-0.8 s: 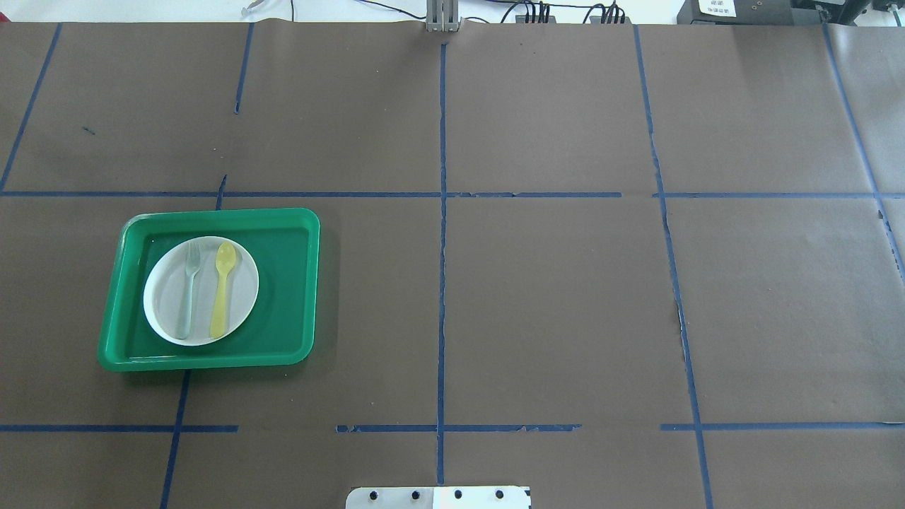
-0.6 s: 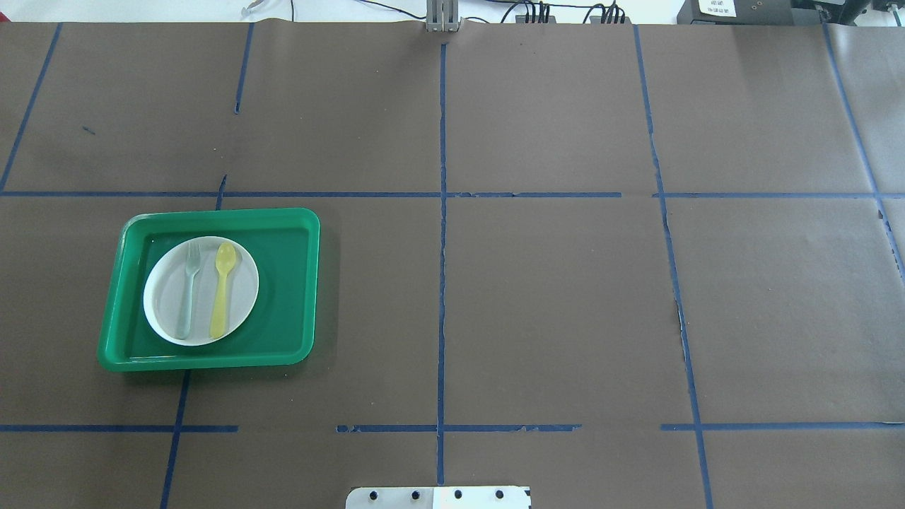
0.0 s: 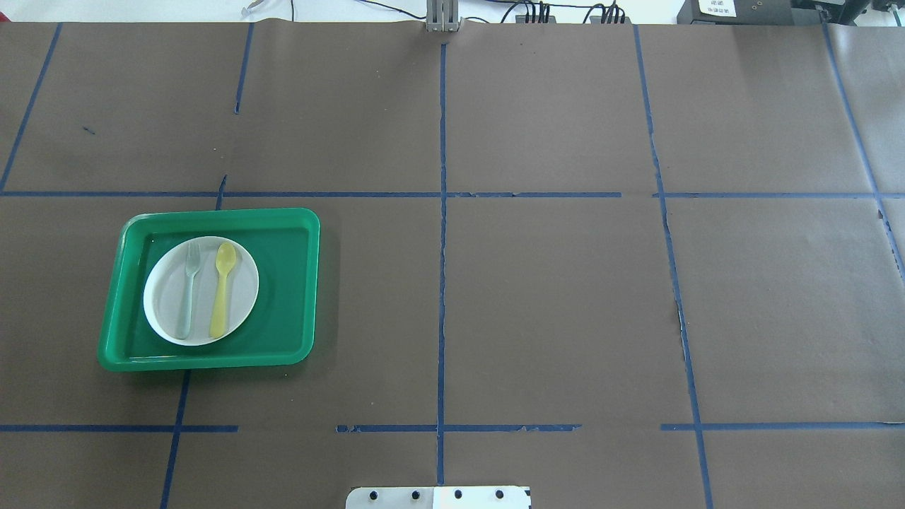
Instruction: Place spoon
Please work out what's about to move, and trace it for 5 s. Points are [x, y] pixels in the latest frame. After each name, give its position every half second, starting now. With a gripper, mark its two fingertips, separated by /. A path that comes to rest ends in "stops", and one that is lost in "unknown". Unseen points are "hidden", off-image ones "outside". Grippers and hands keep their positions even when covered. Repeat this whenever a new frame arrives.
yellow plastic spoon: [222, 290] [222, 290] [222, 290] [222, 290] [222, 290] [222, 290] [222, 290] [222, 290] [223, 282] [224, 272] [226, 263]
robot's left gripper: outside outside [88, 217]/[141, 222] [169, 255]/[217, 257] [202, 276]/[232, 278] [214, 284]/[230, 285] [214, 286]/[231, 287] [214, 288]/[230, 289] [220, 289]/[234, 289] [217, 285]/[226, 286] [226, 263]/[235, 263]

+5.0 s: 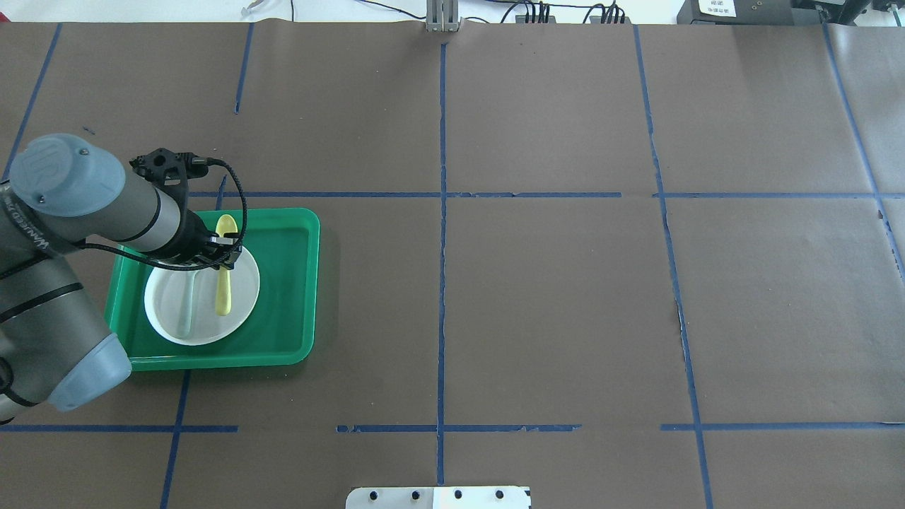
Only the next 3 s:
yellow plastic spoon: [225, 263] [272, 277] [283, 293] stops
robot's left gripper: [225, 264]/[234, 263] [272, 276]/[281, 274] [279, 290]/[291, 288] [248, 272]/[295, 267] [95, 209]/[153, 217] outside outside

